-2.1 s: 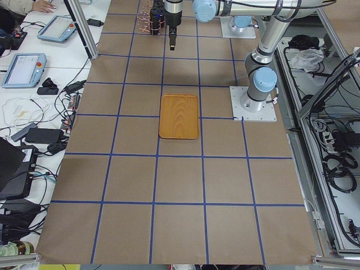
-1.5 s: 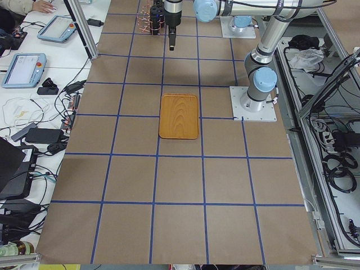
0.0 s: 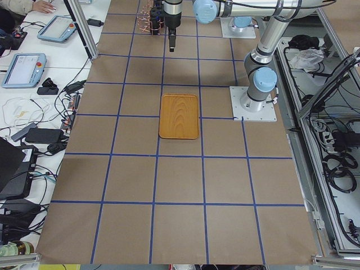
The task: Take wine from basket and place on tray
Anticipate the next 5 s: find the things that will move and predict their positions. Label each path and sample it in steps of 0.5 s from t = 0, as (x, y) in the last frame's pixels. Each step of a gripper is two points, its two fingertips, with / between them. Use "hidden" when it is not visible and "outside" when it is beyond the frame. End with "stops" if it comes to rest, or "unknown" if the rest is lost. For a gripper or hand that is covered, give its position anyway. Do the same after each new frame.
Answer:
robot's right gripper: (159, 0)/outside (161, 1)/outside (162, 1)/outside (162, 1)/outside (161, 1)/outside (161, 0)/outside outside outside outside outside outside

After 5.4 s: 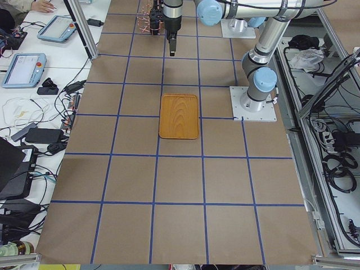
dark wine bottle: (171, 27) (173, 36) (175, 45) (178, 55) stops
robot's left gripper: (172, 57)/(171, 45) (173, 57)/(172, 46) (174, 57)/(173, 46) (174, 57)/(173, 46) (174, 58)/(173, 46) (173, 59)/(171, 47) (171, 47)/(171, 35) (173, 36)/(176, 26) (174, 41)/(177, 32) (174, 47)/(177, 38) (174, 46)/(176, 41)
robot's right gripper: (176, 12)/(178, 9) (178, 29)/(180, 26) (179, 39)/(181, 36) (179, 43)/(182, 40) (178, 44)/(181, 39) (168, 27)/(172, 19) (163, 2)/outside outside outside stops

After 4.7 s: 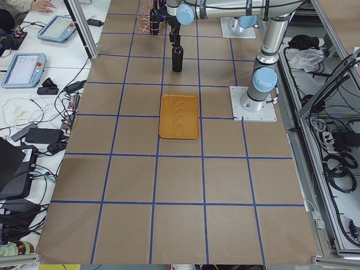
dark wine bottle: (177, 56) (177, 56) (177, 56) (177, 56) (177, 56) (177, 55) (175, 56) (170, 61) (168, 75) (174, 92) (176, 98)
robot's left gripper: (174, 47)/(177, 39) (175, 46)/(176, 43) (176, 45)/(177, 43) (174, 47)/(177, 38) (176, 47)/(179, 39) (177, 45)/(178, 42) (176, 44)/(177, 41) (170, 47)/(171, 43) (169, 65)/(170, 61) (174, 82)/(175, 78) (174, 88)/(176, 83)

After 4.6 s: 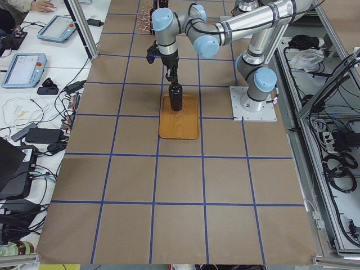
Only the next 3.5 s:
dark wine bottle: (175, 95) (176, 98) (177, 101) (177, 104) stops
robot's left gripper: (174, 84)/(176, 80) (174, 89)/(175, 84) (174, 92)/(175, 88) (173, 94)/(174, 86) (174, 82)/(174, 70) (172, 56)/(171, 45) (173, 43)/(173, 31) (176, 42)/(177, 30)

